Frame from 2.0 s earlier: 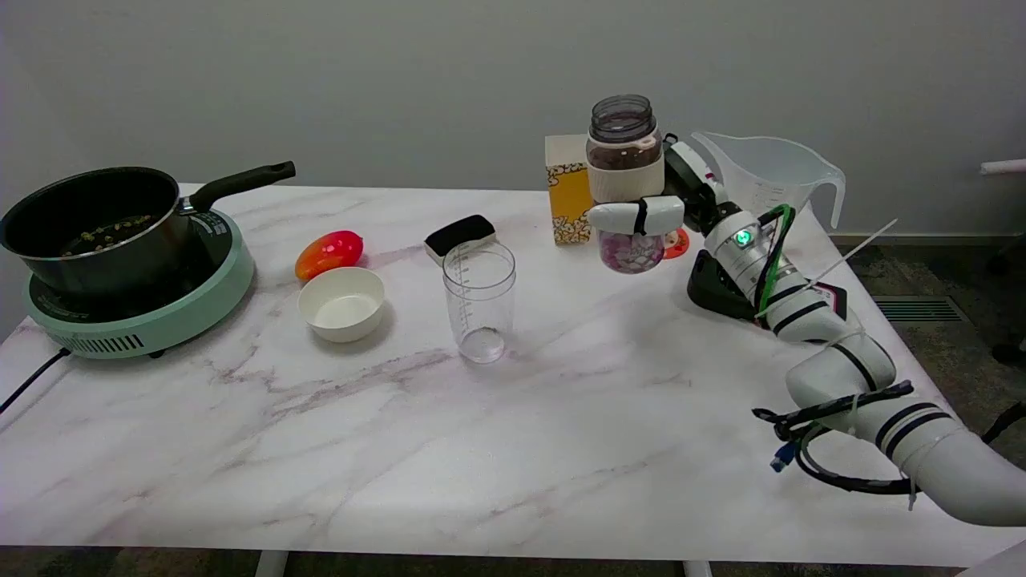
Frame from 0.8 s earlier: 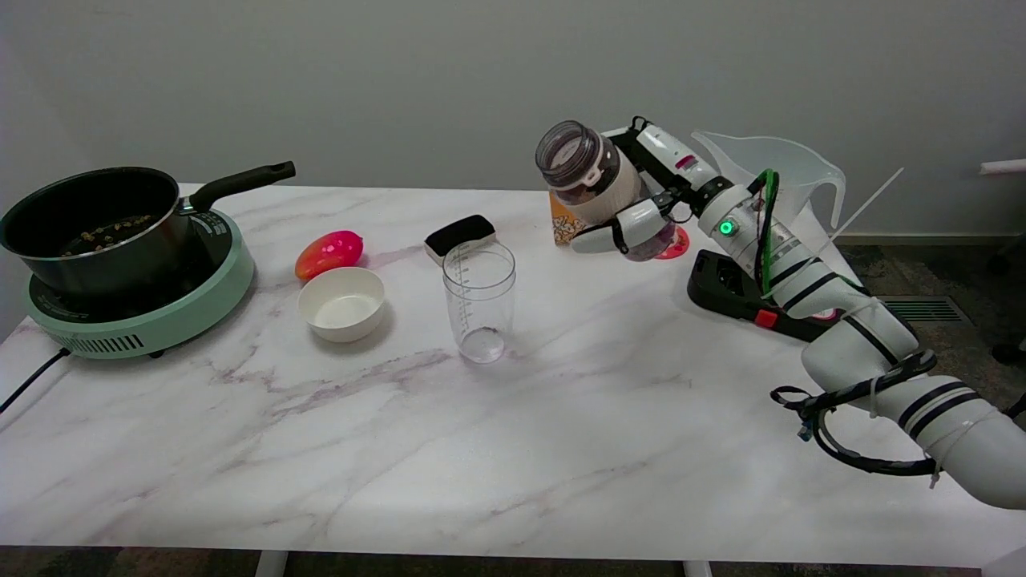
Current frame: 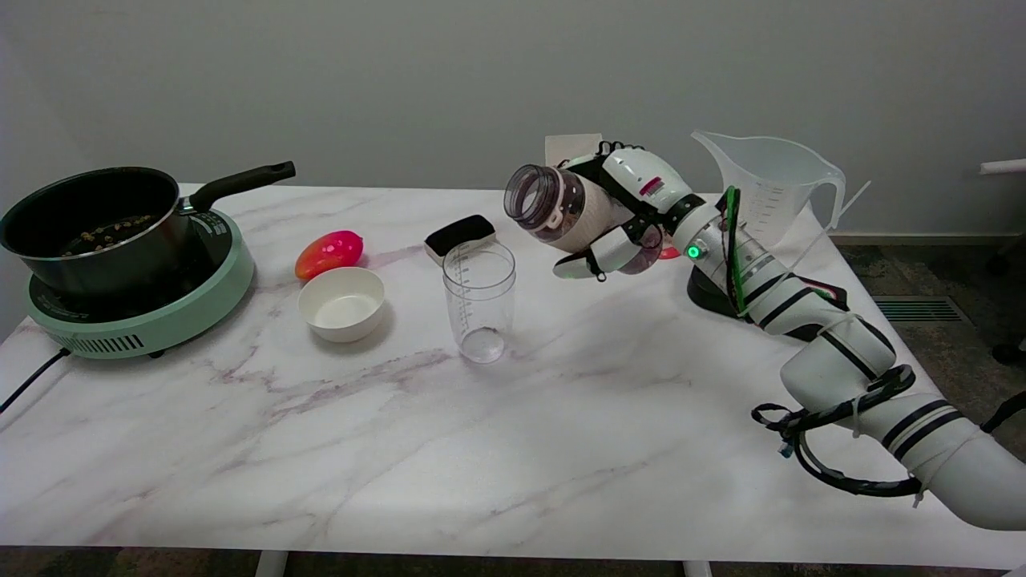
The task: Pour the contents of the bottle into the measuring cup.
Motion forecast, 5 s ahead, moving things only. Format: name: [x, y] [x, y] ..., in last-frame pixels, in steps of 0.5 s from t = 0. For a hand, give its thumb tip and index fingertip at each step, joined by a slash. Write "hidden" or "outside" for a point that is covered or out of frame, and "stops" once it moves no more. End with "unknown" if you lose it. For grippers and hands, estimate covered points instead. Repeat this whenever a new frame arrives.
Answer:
clear bottle with beige sleeve: [588, 215] [583, 215] [578, 211] [573, 210] [567, 212] [563, 212] [559, 208] [555, 205] [556, 207] [555, 201] [553, 196]
robot hand: [556, 269]/[563, 178] [556, 268]/[556, 175] [556, 264]/[551, 171] [556, 263]/[546, 169] [555, 264]/[540, 170] [555, 264]/[535, 170] [553, 261]/[531, 168] [555, 258]/[526, 167] [559, 258]/[527, 168] [560, 249]/[526, 163] [561, 240]/[524, 157]

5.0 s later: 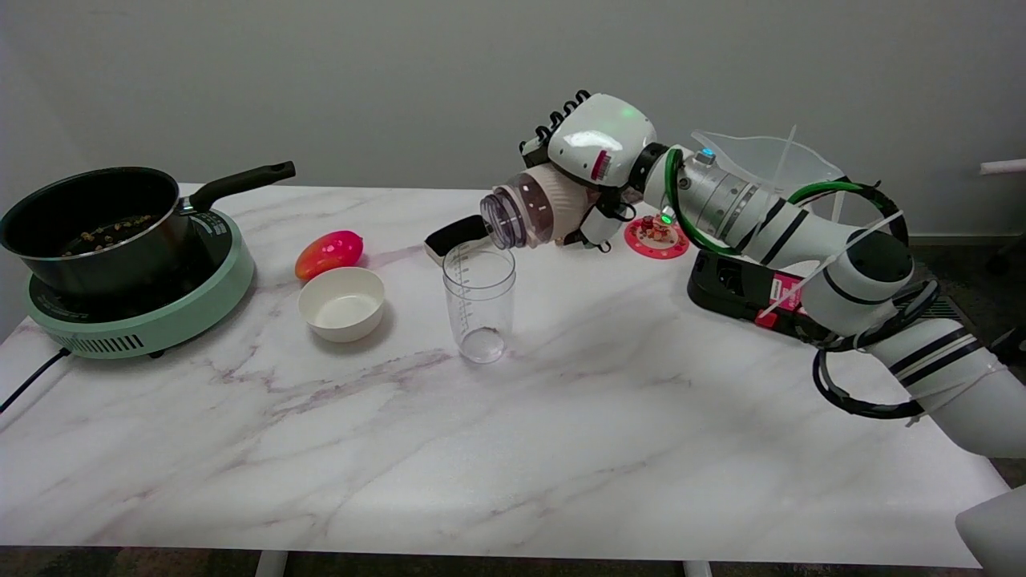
clear bottle with beige sleeve: [553, 196] [551, 192] [545, 192] [539, 194] [537, 192] [537, 191] [532, 188] [529, 188] stops
robot hand: [561, 240]/[524, 157] [561, 236]/[521, 155] [559, 234]/[513, 155] [558, 234]/[505, 159] [559, 231]/[505, 157] [561, 226]/[505, 155] [559, 221]/[500, 152] [558, 220]/[497, 151] [557, 218]/[494, 150] stops

